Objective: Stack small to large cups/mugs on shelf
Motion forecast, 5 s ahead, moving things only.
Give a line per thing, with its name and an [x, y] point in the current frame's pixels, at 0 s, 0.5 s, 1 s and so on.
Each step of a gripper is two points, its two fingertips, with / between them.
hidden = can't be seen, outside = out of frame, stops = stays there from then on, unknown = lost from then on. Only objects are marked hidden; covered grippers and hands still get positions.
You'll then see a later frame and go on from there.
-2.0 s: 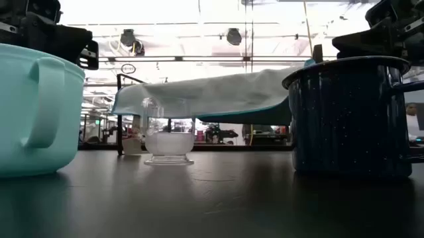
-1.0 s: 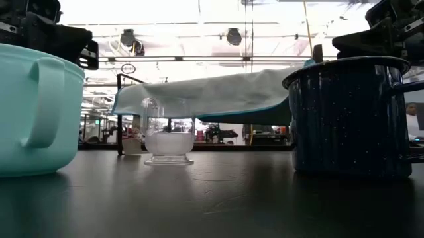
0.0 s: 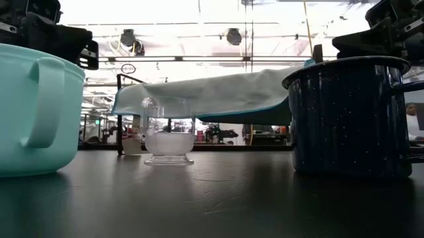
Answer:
right gripper: [335, 39]/[333, 42] [335, 39]/[333, 42] [335, 39]/[333, 42] [335, 39]/[333, 42] [335, 39]/[333, 42] [335, 39]/[333, 42] [335, 39]/[333, 42] [335, 38]/[332, 42] [340, 31]/[339, 34] [363, 9]/[366, 13] outside

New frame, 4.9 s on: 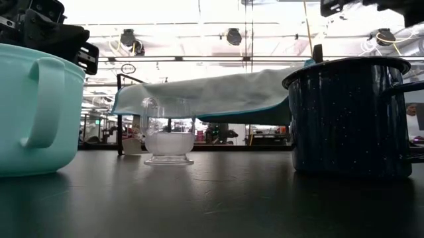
left gripper: [89, 32]/[87, 31] [89, 32]/[87, 31] [96, 37]/[93, 35] [100, 39]/[97, 38] [100, 39]/[97, 38] [99, 39]/[97, 38] stops
right gripper: outside outside outside [295, 14]/[324, 2] [282, 38]/[317, 21] [276, 71]/[312, 61] [279, 89]/[317, 80] [283, 101]/[320, 94] [288, 107]/[322, 100] [294, 113]/[324, 107] [298, 112]/[314, 109]

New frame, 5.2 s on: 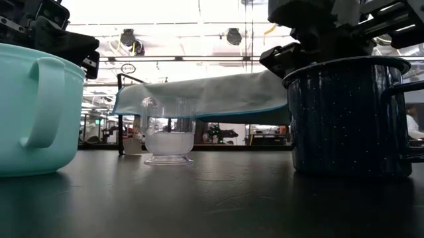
dark blue speckled enamel mug: [351, 117] [347, 90] [343, 64] [339, 37] [313, 17] [307, 15] [289, 14] [276, 22] [275, 28] [276, 30] [276, 33]
left gripper: [99, 42]/[96, 41] [99, 43]/[96, 42] [99, 44]/[96, 43] [99, 45]/[96, 44] [99, 45]/[96, 44] [99, 46]/[96, 44] [99, 47]/[96, 45] [99, 49]/[96, 47] [99, 50]/[96, 49] stops
right gripper: [300, 110]/[309, 109] [297, 81]/[306, 80] [294, 52]/[303, 52] [291, 23]/[300, 23] [277, 3]/[285, 3] [278, 2]/[286, 2] outside [272, 15]/[276, 14] [272, 17]/[277, 16] [274, 20]/[278, 19] [274, 24]/[278, 23]

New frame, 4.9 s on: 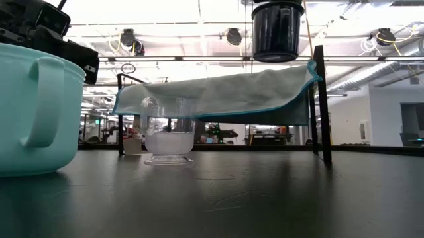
dark blue speckled enamel mug: [277, 32] [272, 38] [269, 44] [270, 52] stops
right gripper: [275, 23]/[279, 22] [270, 30]/[274, 28] [267, 37]/[271, 36] [268, 46]/[272, 45] [267, 47]/[271, 45] [265, 46]/[270, 45] [264, 47]/[272, 43] [266, 42]/[277, 38] [276, 27]/[292, 24] outside [327, 24]/[333, 18]

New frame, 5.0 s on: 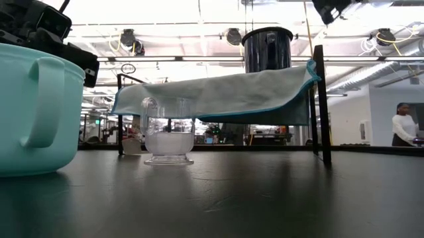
left gripper: [97, 58]/[94, 56] [97, 58]/[94, 56] [97, 58]/[94, 56] [97, 57]/[94, 56] [97, 57]/[94, 56] [90, 41]/[87, 39] [83, 24]/[80, 23] [65, 24]/[74, 27] [38, 33]/[67, 45] [27, 29]/[69, 49] [17, 24]/[70, 54]
right gripper: [327, 24]/[333, 18] [325, 15]/[338, 9] [356, 38]/[370, 28] [362, 13]/[374, 8] [364, 32]/[374, 29] [365, 34]/[375, 31] stops

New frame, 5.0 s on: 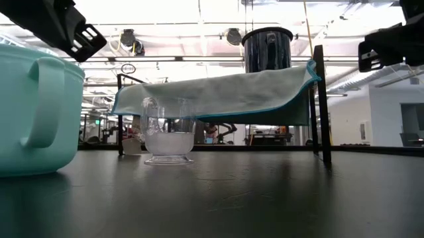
large mint green mug: [34, 110] [34, 110] [34, 110] [34, 110] [34, 110] [34, 110] [34, 110] [34, 110] [31, 111] [17, 104] [13, 102]
left gripper: [17, 24]/[70, 54] [17, 44]/[67, 66] [17, 64]/[64, 79] [17, 83]/[61, 92] [17, 85]/[61, 93] [17, 87]/[62, 94] [16, 85]/[60, 91] [20, 92]/[51, 97] [26, 100]/[37, 102] [36, 102]/[47, 103] [42, 103]/[53, 105]
right gripper: [365, 36]/[375, 33] [365, 38]/[375, 34] [365, 39]/[375, 36] [365, 40]/[375, 37] [365, 41]/[375, 38] [366, 43]/[376, 39] stops

